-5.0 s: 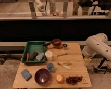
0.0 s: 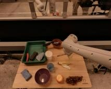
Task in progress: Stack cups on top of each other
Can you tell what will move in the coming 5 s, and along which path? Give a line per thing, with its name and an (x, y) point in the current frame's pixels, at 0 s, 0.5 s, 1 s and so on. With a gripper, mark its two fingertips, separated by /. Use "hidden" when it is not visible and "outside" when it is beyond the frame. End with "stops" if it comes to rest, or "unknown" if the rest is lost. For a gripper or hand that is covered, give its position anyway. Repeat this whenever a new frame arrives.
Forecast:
robot's right gripper: (70, 58)/(63, 49) (69, 58)/(61, 49) (68, 57)/(59, 49) (66, 57)/(58, 49) (65, 57)/(56, 49) (63, 57)/(54, 50) (63, 57)/(54, 50) (61, 57)/(52, 50) (60, 57)/(51, 51) (60, 60)/(48, 60) (60, 61)/(49, 64)

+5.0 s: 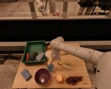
blue cup: (51, 67) (51, 67) (51, 67) (52, 66) (52, 66) (52, 66) (53, 66) (53, 65) (53, 65) stops
robot's right gripper: (60, 61)/(49, 64) (61, 61)/(50, 63) (60, 62)/(50, 64) (57, 63)/(52, 64) (55, 63)/(54, 63) (54, 62)/(53, 62) (56, 61)/(49, 63) (55, 60)/(49, 62) (54, 60)/(50, 62) stops

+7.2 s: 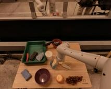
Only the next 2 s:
blue cup: (54, 65) (55, 66) (54, 60) (54, 55) (54, 50)
peeled banana: (65, 65) (61, 67) stops
robot's right gripper: (63, 62)/(53, 65) (60, 63)/(56, 65) (58, 62)/(58, 62) (60, 58)/(59, 58) (57, 49)/(56, 49)

